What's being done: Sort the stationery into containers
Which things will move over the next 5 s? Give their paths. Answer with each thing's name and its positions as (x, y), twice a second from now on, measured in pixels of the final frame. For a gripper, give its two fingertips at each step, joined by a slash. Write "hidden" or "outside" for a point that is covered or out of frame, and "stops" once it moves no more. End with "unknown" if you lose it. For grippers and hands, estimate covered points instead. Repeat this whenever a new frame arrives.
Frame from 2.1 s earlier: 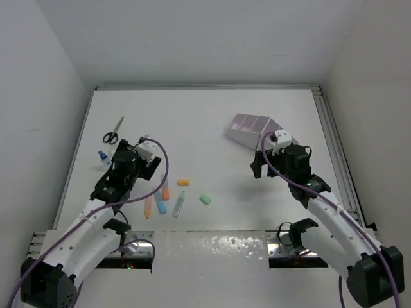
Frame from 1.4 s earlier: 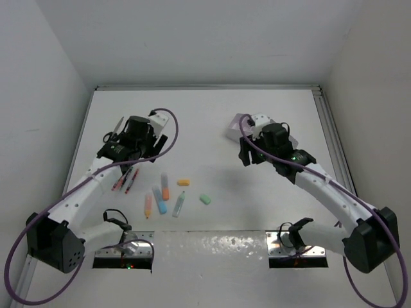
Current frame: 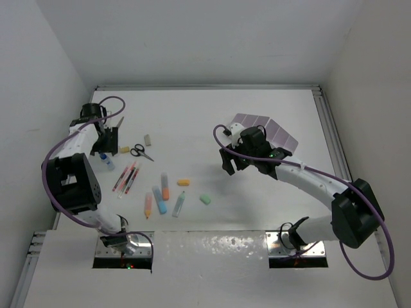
small clear bottle with blue cap: (107, 160) (107, 160) (100, 119) (211, 100) (245, 108) hidden hidden hidden (256, 130) hidden hidden
robot's left gripper: (95, 154)/(111, 154) (101, 158)/(107, 158) (96, 125)/(102, 125) (215, 106)/(220, 109) (247, 105)/(251, 109) (256, 118)/(260, 122) (255, 122)/(261, 128) (258, 96)/(271, 108) (118, 84)/(137, 85) (101, 124)/(109, 125) (107, 132)/(110, 132)
robot's right gripper: (224, 165)/(237, 156) (228, 164)/(241, 156) (241, 154)/(256, 148) (277, 138)/(295, 139) (278, 151)/(296, 152) (279, 153)/(297, 153) (278, 153)/(297, 153) (277, 153)/(295, 153) (250, 148)/(265, 143) (228, 153)/(242, 145) (228, 153)/(241, 145)

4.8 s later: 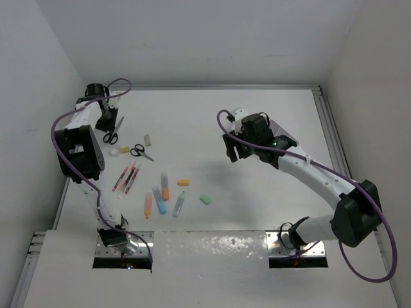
large black-handled scissors: (114, 132) (114, 132) (114, 132) (113, 132) (113, 110) (173, 101) (184, 119) (198, 121) (208, 119) stops
robot's left gripper: (108, 131)/(111, 132) (107, 130)/(112, 131) (109, 137)/(114, 138) (111, 138)/(111, 138) (110, 118)/(112, 118) (168, 104)/(169, 105) (188, 121)/(189, 122) (186, 116)/(186, 118) (197, 117)/(196, 119) stops
robot's right gripper: (228, 152)/(242, 145) (228, 155)/(241, 148) (229, 155)/(243, 148) (231, 156)/(245, 148) (230, 152)/(244, 145) (233, 134)/(246, 127) (234, 118)/(247, 102) (237, 113)/(247, 103) (216, 110)/(223, 103) (202, 110)/(208, 103) (199, 112)/(202, 109)

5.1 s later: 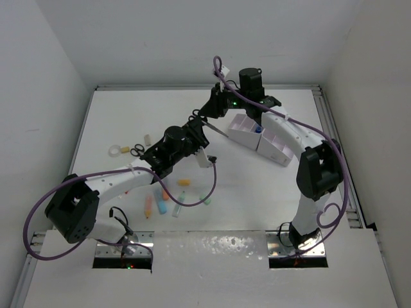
large black-handled scissors: (206, 122) (219, 117) (270, 96) hidden hidden hidden hidden hidden hidden hidden hidden
robot's left gripper: (200, 118)/(199, 119) (200, 109)/(193, 125) (160, 93)/(175, 112) (135, 126)/(155, 135) (125, 124)/(147, 131) (122, 122)/(144, 129) (141, 140)/(141, 140) (133, 147)/(134, 147) (128, 153)/(129, 153) (129, 152)/(131, 152) (131, 151)/(133, 151)
robot's right gripper: (199, 112)/(200, 110) (209, 106)/(209, 106) (281, 84)/(281, 84) (298, 102)/(298, 102) (288, 109)/(288, 109) (281, 106)/(292, 111) (257, 103)/(266, 103) (248, 117)/(258, 115) (246, 121)/(256, 118) (246, 123)/(256, 120) (245, 125)/(255, 121)

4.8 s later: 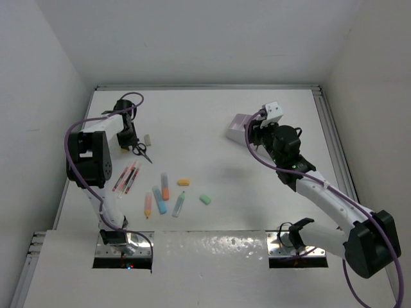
small black-handled scissors: (143, 152) (144, 151) (165, 135) (186, 118) (196, 115) (202, 118) (216, 120) (227, 121) hidden hidden hidden
robot's left gripper: (129, 149)/(132, 148) (133, 148)/(133, 148) (133, 121)/(133, 121) (187, 94)/(187, 94) (197, 99)/(197, 99) (204, 102)/(204, 102) (205, 102)/(205, 102) (177, 104)/(196, 119) (153, 123)/(173, 134) (150, 122)/(171, 132) (153, 126)/(166, 132)
robot's right gripper: (246, 124)/(255, 121) (246, 125)/(255, 122) (233, 124)/(241, 119) (203, 103)/(213, 96) (205, 107)/(211, 103) (208, 106)/(212, 104) (210, 106)/(210, 106) (261, 99)/(261, 99) (291, 108)/(291, 108) (286, 114)/(286, 114) (269, 102)/(273, 103)

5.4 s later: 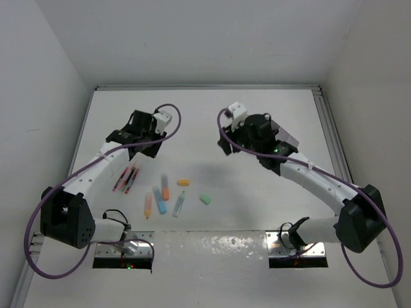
green highlighter: (179, 205) (179, 205) (179, 205) (178, 205) (177, 205) hidden hidden (113, 132) (112, 132) stops
robot's left gripper: (150, 147)/(155, 150) (164, 154)/(171, 158) (174, 195)/(186, 199) (173, 203)/(182, 206) (175, 200)/(178, 201) (151, 140)/(155, 141) (112, 135)/(116, 135) (111, 135)/(115, 135) (110, 136)/(114, 135) stops
robot's right gripper: (220, 141)/(230, 134) (220, 179)/(231, 171) (232, 192)/(243, 186) (238, 192)/(250, 187) (240, 196)/(251, 191) (226, 191)/(236, 187) (209, 177)/(217, 186) (205, 196)/(214, 205) (203, 195)/(211, 204) (207, 192)/(214, 199) (210, 190)/(213, 193)

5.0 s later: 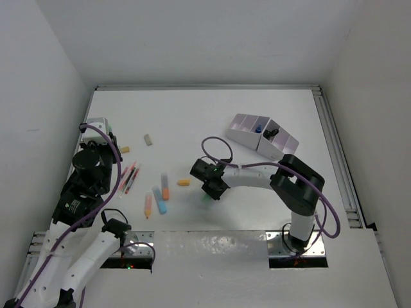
green highlighter: (110, 131) (106, 132) hidden hidden hidden hidden hidden (167, 142) (187, 135) (190, 132) (191, 132)
green highlighter cap: (207, 197) (201, 184) (200, 183) (200, 183) (201, 183) (201, 184) (201, 166) (199, 128) (196, 107) (192, 109) (189, 112)
robot's left gripper: (108, 136)/(112, 136) (104, 136)/(109, 136) (102, 135)/(106, 135) (100, 136)/(105, 136) (101, 139)/(105, 138) (101, 139)/(106, 138) (122, 140)/(126, 140) (171, 143)/(173, 146) (189, 133)/(190, 135) stops
robot's right gripper: (210, 191)/(213, 193) (198, 178)/(201, 177) (189, 180)/(201, 167) (194, 155)/(208, 163) (200, 168)/(210, 174) (202, 178)/(207, 182) (205, 172)/(208, 172) (198, 108)/(201, 107) (196, 100)/(196, 97) (189, 106)/(189, 103) (188, 107)/(188, 104)

